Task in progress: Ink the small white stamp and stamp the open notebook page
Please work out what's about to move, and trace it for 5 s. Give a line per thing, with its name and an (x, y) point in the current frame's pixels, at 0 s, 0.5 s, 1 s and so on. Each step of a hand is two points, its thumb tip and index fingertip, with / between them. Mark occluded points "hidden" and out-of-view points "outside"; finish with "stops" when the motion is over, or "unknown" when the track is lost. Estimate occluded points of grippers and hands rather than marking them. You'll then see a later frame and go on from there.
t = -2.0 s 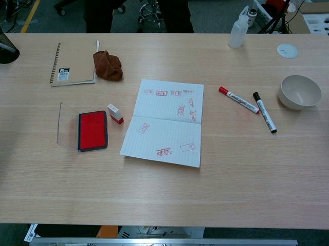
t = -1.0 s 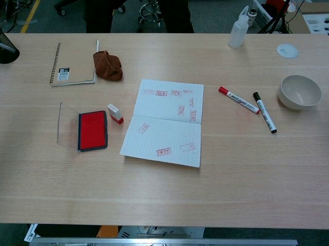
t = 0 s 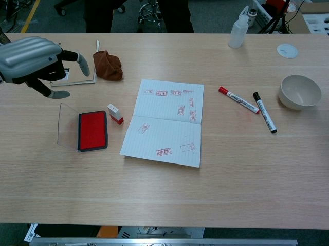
five-fingered robot hand: (69, 94)/(88, 75) (86, 101)/(102, 87) (98, 107)/(114, 97) (104, 110)/(120, 100) (104, 115)/(117, 104) (106, 121)/(117, 111) (108, 121)/(118, 113) (110, 121)/(121, 115) (111, 120)/(121, 114) (112, 119)/(120, 115) (111, 116)/(117, 111)

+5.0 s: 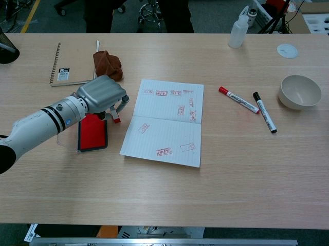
small white stamp with red base: (114, 113) (117, 113) (110, 105) (90, 112) (90, 118) (90, 118) (90, 116) (90, 117) (93, 117) stops
five-fingered robot hand: (111, 116)/(117, 111) (112, 115)/(116, 112) (103, 106)/(108, 103) (82, 113)/(87, 110) (82, 118)/(87, 116) (82, 118)/(87, 116) (82, 117)/(88, 115) (83, 118)/(88, 116) (86, 120)/(93, 118) (87, 120)/(94, 118) (87, 119)/(95, 116)

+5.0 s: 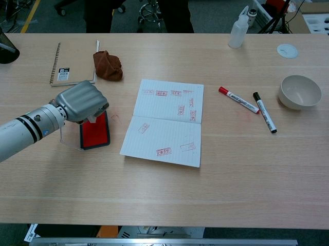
small white stamp with red base: (94, 116) (94, 117) (95, 116) (100, 114) (114, 119) (130, 135) (132, 140) (132, 143) (132, 143) (130, 139) (125, 129)
five-fingered robot hand: (87, 119)/(95, 116) (88, 119)/(95, 117) (88, 117)/(95, 115) (93, 114)/(100, 111) (107, 118)/(114, 115) (123, 133)/(132, 130) (125, 138)/(134, 135) (125, 140)/(134, 137) (125, 141)/(134, 138) (123, 137)/(132, 135) (118, 128)/(126, 127)

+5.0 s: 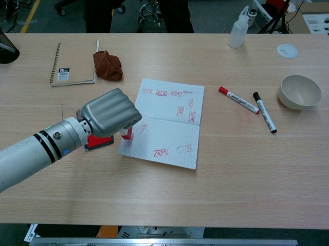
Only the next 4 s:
small white stamp with red base: (125, 129) (121, 117) (121, 111) (117, 109) (116, 108) stops
five-fingered robot hand: (118, 128)/(126, 127) (114, 117)/(122, 116) (114, 111)/(122, 109) (111, 109)/(120, 106) (109, 109)/(122, 103) (100, 105)/(119, 87) (50, 84)/(66, 54) (8, 84)/(17, 48) outside

